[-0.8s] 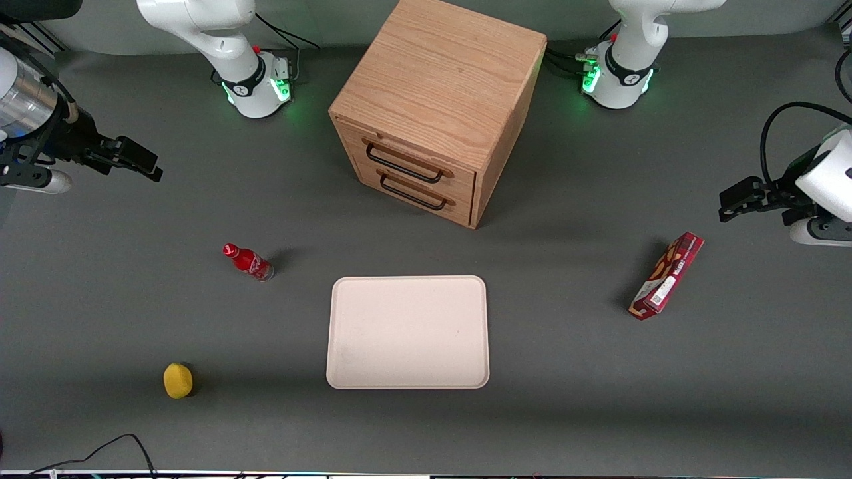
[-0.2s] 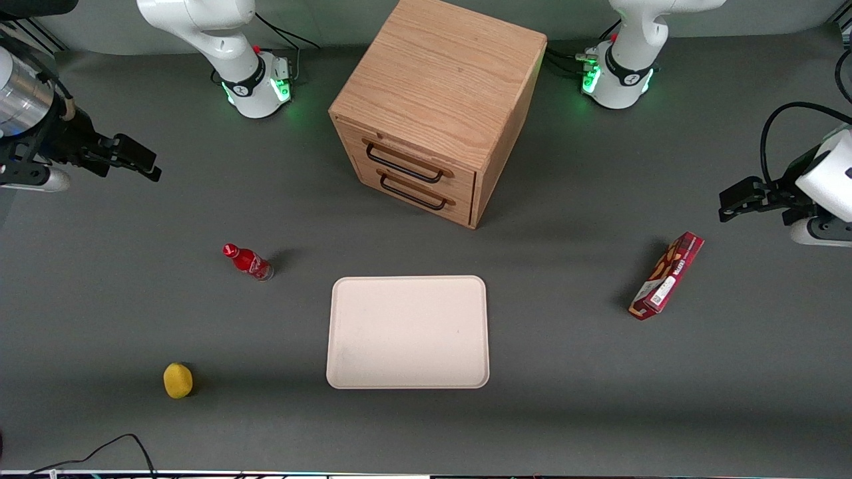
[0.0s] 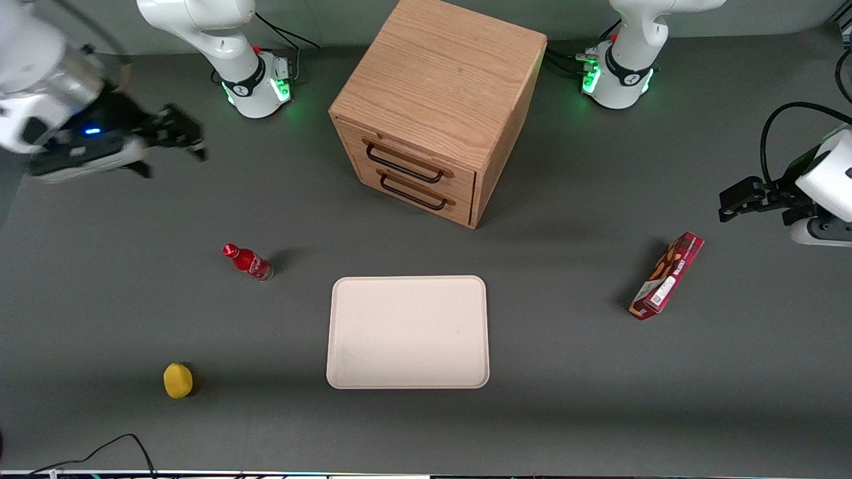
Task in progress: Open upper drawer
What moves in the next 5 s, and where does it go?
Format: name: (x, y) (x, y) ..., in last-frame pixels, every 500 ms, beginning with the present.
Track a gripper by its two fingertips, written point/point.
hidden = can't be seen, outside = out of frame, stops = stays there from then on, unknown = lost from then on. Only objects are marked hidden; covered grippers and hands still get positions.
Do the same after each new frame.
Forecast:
wooden upper drawer with black handle: (431, 113) (431, 113) (431, 113) (431, 113) (431, 113) (431, 113) (418, 139) (407, 162) (400, 174) (395, 183) (389, 196)
gripper: (152, 174)/(203, 159) (307, 194)/(329, 150) (361, 194)/(376, 152) (383, 200)/(400, 161) (389, 196)/(405, 159) (385, 202)/(401, 166) (372, 236)/(391, 200) (353, 258)/(373, 223) (344, 269)/(364, 234) (339, 282)/(359, 246) (326, 296)/(345, 259)

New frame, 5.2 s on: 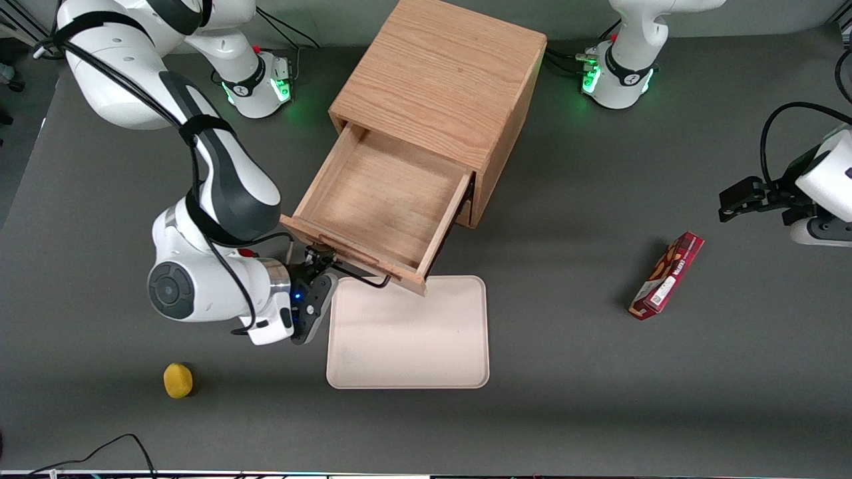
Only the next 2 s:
gripper: (319, 303)/(338, 265) (311, 304)/(329, 263) (276, 244)/(312, 199) (194, 221)/(246, 209) (100, 190)/(151, 196)

